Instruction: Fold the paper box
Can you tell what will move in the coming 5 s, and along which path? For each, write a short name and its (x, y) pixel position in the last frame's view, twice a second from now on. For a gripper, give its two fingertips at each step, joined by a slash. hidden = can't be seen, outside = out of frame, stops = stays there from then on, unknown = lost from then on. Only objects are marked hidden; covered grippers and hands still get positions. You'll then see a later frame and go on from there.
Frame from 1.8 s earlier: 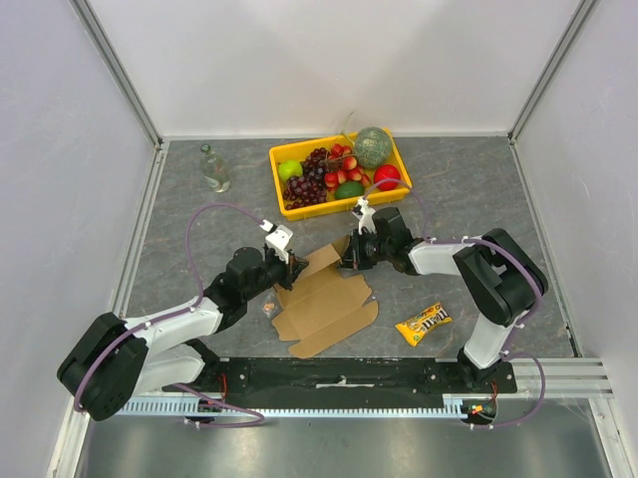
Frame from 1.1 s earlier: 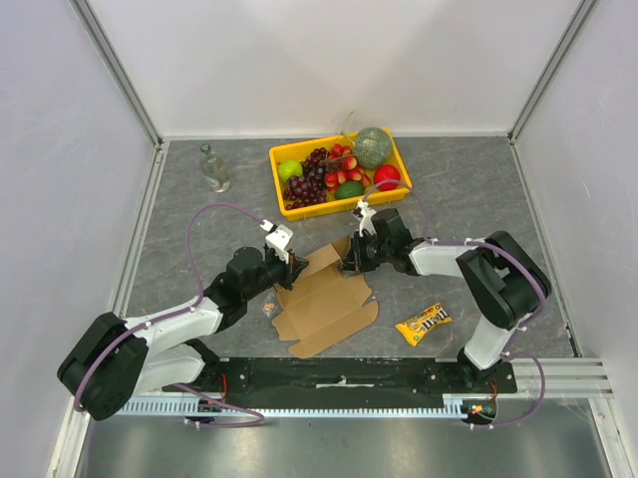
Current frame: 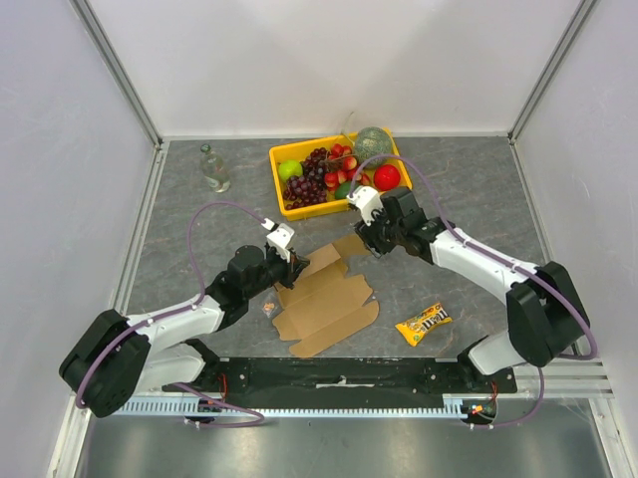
robot's right gripper: (366, 246)/(376, 234) (358, 243)/(365, 232) (357, 244)/(360, 241) (355, 244)/(355, 244) (352, 250)/(352, 249) (352, 252)/(354, 250) (351, 253)/(355, 250) (353, 250)/(358, 248) (353, 256)/(358, 254) (354, 257)/(354, 257) (350, 258)/(350, 258)

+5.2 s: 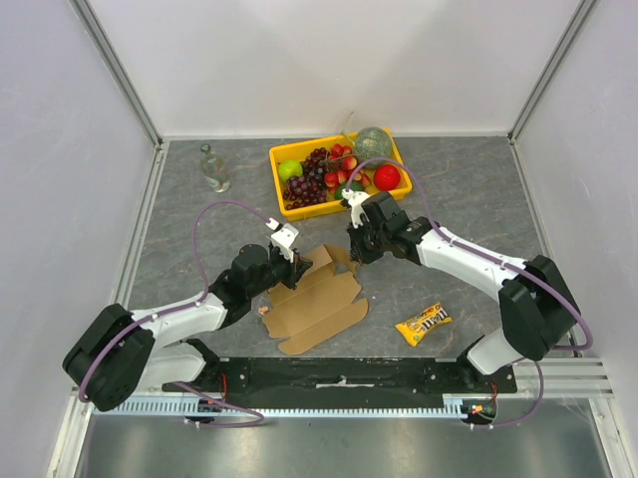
robot's right gripper: (351, 258)/(351, 258) (352, 253)/(352, 253) (347, 253)/(347, 253) (334, 266)/(334, 266) (333, 275)/(333, 275) (331, 277)/(335, 273) (338, 251)/(348, 246) (344, 272)/(354, 265) (333, 277)/(342, 267) (328, 279)/(337, 269) (325, 280)/(335, 269)

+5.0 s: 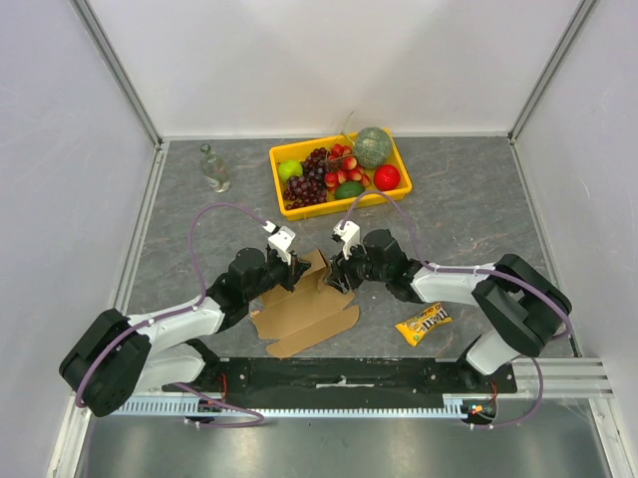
brown cardboard box: (304, 305) (304, 305) (304, 305) (304, 304) (304, 304) (304, 304) (304, 303) (304, 303) (305, 303) (316, 303) (325, 303)
robot's left gripper: (310, 263)/(310, 263) (309, 263)/(309, 263) (309, 263)/(310, 263) (306, 260)/(309, 262) (304, 258)/(308, 261) (300, 257)/(306, 261) (302, 249)/(308, 253) (293, 238)/(301, 240) (293, 242)/(300, 245) (296, 245)/(303, 247) (299, 248)/(305, 250)
robot's right gripper: (325, 280)/(335, 269) (323, 280)/(332, 266) (323, 280)/(332, 265) (322, 280)/(332, 265) (319, 278)/(329, 262) (319, 279)/(329, 263) (319, 279)/(329, 263) (318, 277)/(328, 261) (315, 274)/(325, 258) (314, 268)/(325, 254) (317, 258)/(326, 248)

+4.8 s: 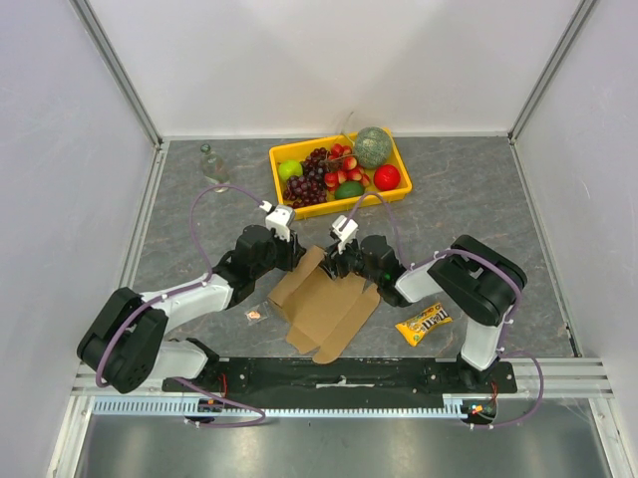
robot's left gripper: (298, 247)/(304, 249) (300, 250)/(306, 252) (302, 254)/(306, 256) (302, 255)/(306, 256) (292, 248)/(296, 250) (307, 257)/(307, 257) (313, 274)/(313, 274) (319, 279)/(319, 279) (313, 274)/(314, 274) (309, 268)/(310, 268) (306, 273)/(307, 273)
robot's right gripper: (316, 260)/(326, 249) (320, 256)/(325, 251) (324, 254)/(325, 253) (322, 257)/(329, 249) (329, 262)/(343, 249) (351, 264)/(366, 255) (361, 271)/(376, 263) (364, 274)/(379, 267) (372, 282)/(388, 280) (376, 294)/(390, 299) (375, 301)/(385, 306)

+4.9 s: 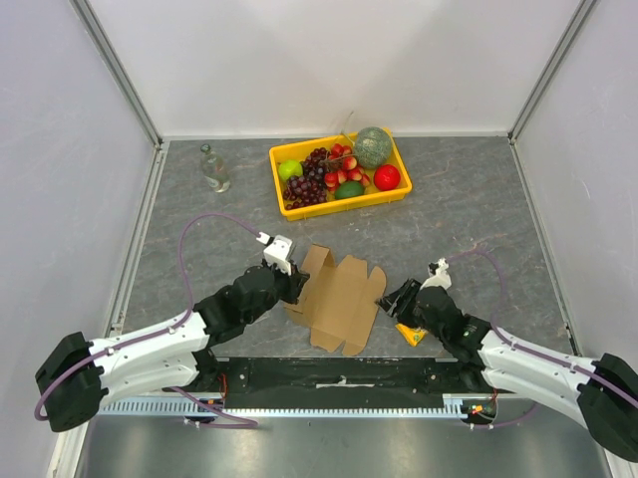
brown cardboard box: (335, 300) (335, 300) (335, 297) (331, 297) (333, 295) (340, 288) (351, 275) (362, 262) (360, 273) (357, 281) (360, 287)
robot's left gripper: (306, 273)/(307, 273) (305, 274)/(306, 274) (303, 276)/(304, 277) (302, 275)/(303, 276) (300, 275)/(301, 276) (297, 248)/(299, 248) (286, 247)/(288, 248) (281, 251)/(284, 252) (278, 256)/(281, 257) (259, 283)/(279, 284) (241, 309)/(270, 301)
robot's right gripper: (377, 302)/(388, 307) (372, 298)/(378, 304) (374, 293)/(378, 297) (370, 295)/(372, 297) (367, 293)/(367, 293) (385, 278)/(385, 278) (387, 254)/(387, 254) (376, 234)/(376, 234) (360, 239)/(360, 239) (354, 248)/(354, 248) (353, 255)/(353, 255)

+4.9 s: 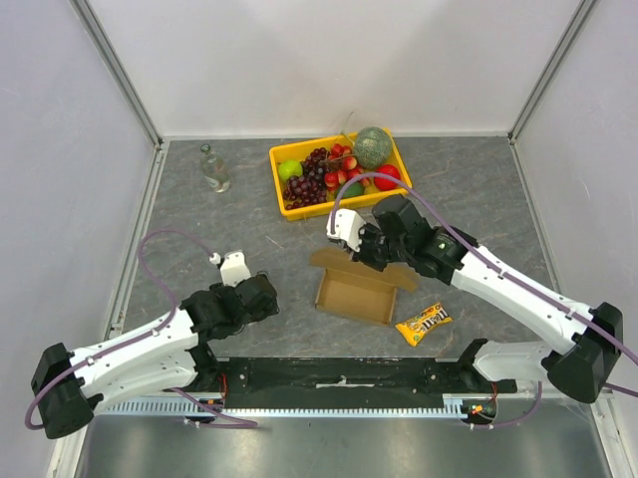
small clear plastic bag: hidden hidden hidden hidden hidden hidden hidden hidden (272, 309) (290, 297) (318, 286)
robot's left gripper: (241, 308)/(270, 300) (238, 320)/(266, 312) (246, 315)/(265, 309) (257, 311)/(264, 309) (261, 309)/(266, 307) (261, 303)/(268, 301) (258, 309)/(267, 306) (265, 309)/(267, 309) (266, 307)/(266, 307) (273, 290)/(273, 290) (314, 282)/(314, 282)

